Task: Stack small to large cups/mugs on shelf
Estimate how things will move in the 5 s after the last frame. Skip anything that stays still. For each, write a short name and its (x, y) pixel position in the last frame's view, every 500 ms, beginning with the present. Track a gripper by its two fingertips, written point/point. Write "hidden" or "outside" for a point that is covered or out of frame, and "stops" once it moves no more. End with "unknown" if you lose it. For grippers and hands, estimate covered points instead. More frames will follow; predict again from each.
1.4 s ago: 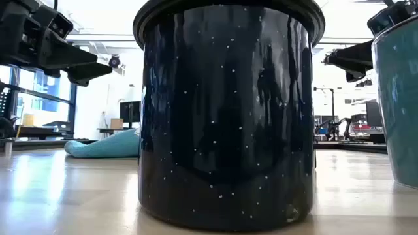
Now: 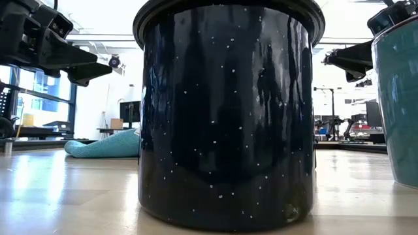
left gripper: (97, 57)/(112, 69) (97, 51)/(112, 67) (98, 45)/(113, 64) (101, 41)/(113, 65) (106, 40)/(114, 68) (108, 42)/(113, 71) (108, 46)/(113, 75) (109, 50)/(112, 78) (109, 52)/(112, 80) (109, 56)/(112, 83) (108, 64)/(110, 91)
right gripper: (333, 54)/(325, 61) (333, 54)/(325, 61) (333, 54)/(325, 61) (334, 44)/(326, 54) (335, 28)/(328, 42) (342, 16)/(334, 28) (353, 6)/(342, 11) (359, 0)/(347, 1) outside (415, 4)/(384, 12) (416, 12)/(388, 26)

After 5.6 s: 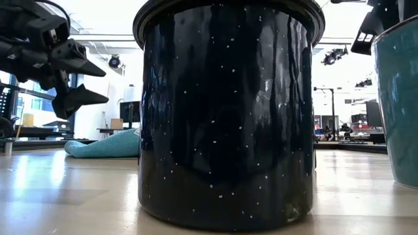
right gripper: (417, 23)/(393, 42) (417, 29)/(402, 49) (417, 26)/(398, 42) (417, 0)/(379, 10) (417, 7)/(394, 15) (417, 23)/(396, 34) (417, 37)/(392, 48) (417, 42)/(396, 52) (417, 45)/(403, 55) stops

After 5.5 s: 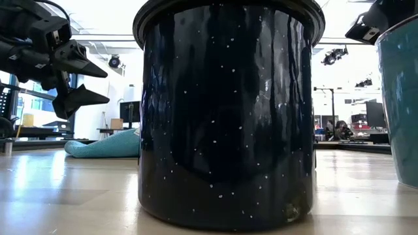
teal ceramic mug: (402, 97) (402, 97) (402, 97) (402, 97) (402, 95) (402, 70) (396, 46) (375, 27) (345, 15) (317, 14) (297, 20)
right gripper: (417, 49)/(404, 57) (417, 49)/(408, 57) (417, 51)/(410, 57) (417, 52)/(413, 55) (417, 50)/(413, 53) (417, 25)/(415, 28) outside outside outside outside outside

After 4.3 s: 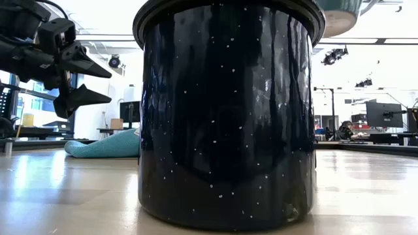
teal ceramic mug: (325, 12) (305, 17) hidden hidden hidden hidden hidden hidden hidden hidden hidden

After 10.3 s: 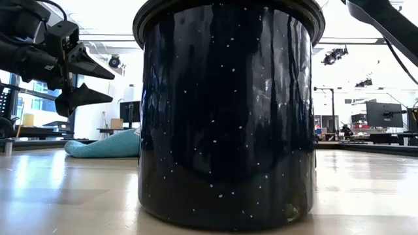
left gripper: (114, 77)/(112, 100) (114, 77)/(112, 100) (114, 77)/(112, 100) (114, 77)/(112, 100) (114, 77)/(112, 100) (114, 77)/(112, 100) (114, 77)/(112, 100) (115, 77)/(112, 100) (115, 76)/(112, 100) (108, 58)/(110, 89) (102, 37)/(108, 73)

